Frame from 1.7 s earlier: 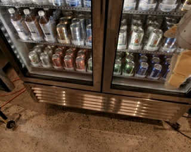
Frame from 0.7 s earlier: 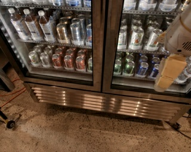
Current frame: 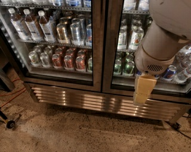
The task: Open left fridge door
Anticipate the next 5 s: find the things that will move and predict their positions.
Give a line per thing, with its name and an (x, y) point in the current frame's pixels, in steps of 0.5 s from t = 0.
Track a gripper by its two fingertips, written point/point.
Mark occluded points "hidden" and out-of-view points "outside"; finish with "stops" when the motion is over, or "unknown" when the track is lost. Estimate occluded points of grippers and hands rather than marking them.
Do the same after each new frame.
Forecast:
robot gripper with yellow fingers: (135, 54)/(138, 104) (135, 55)/(138, 104) (139, 56)/(144, 104) (135, 57)/(147, 104) (131, 58)/(145, 105) (126, 59)/(139, 108) (117, 61)/(132, 111) (116, 61)/(135, 110) (114, 63)/(137, 110) (114, 63)/(137, 110) (117, 63)/(135, 112)

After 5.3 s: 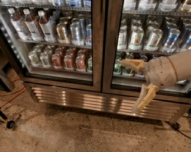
robot gripper with yellow fingers: (120, 62)/(133, 112) (120, 63)/(133, 111) (120, 66)/(132, 111) (121, 68)/(133, 111) (119, 67)/(135, 111) (119, 66)/(135, 110) (120, 65)/(134, 110) (120, 59)/(133, 106) (120, 45)/(133, 97) (119, 40)/(131, 89) (120, 25)/(127, 65)

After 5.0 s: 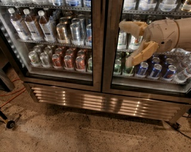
steel-framed glass fridge door: (55, 42) (58, 44) (69, 45) (69, 45) (69, 45) (73, 45) (84, 45) stops
robot gripper with yellow fingers: (120, 25)/(127, 65) (120, 25)/(128, 65) (119, 24)/(127, 63) (126, 20)/(125, 58) (127, 18)/(124, 56) (129, 16)/(122, 52) (140, 12)/(119, 44) (140, 12)/(116, 40) (140, 12)/(113, 33) (140, 12)/(115, 27) (140, 12)/(117, 24)

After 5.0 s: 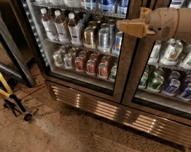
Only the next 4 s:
steel-framed glass fridge door: (84, 45) (79, 46) (57, 48) (38, 51) (37, 51) (35, 52) (32, 53) (30, 53) (29, 54)
robot gripper with yellow fingers: (140, 12)/(117, 24) (114, 21)/(113, 26) (113, 24)/(113, 27) (113, 24)/(113, 26) (113, 22)/(112, 25) (112, 31)/(112, 34) (112, 37)/(111, 39) stops

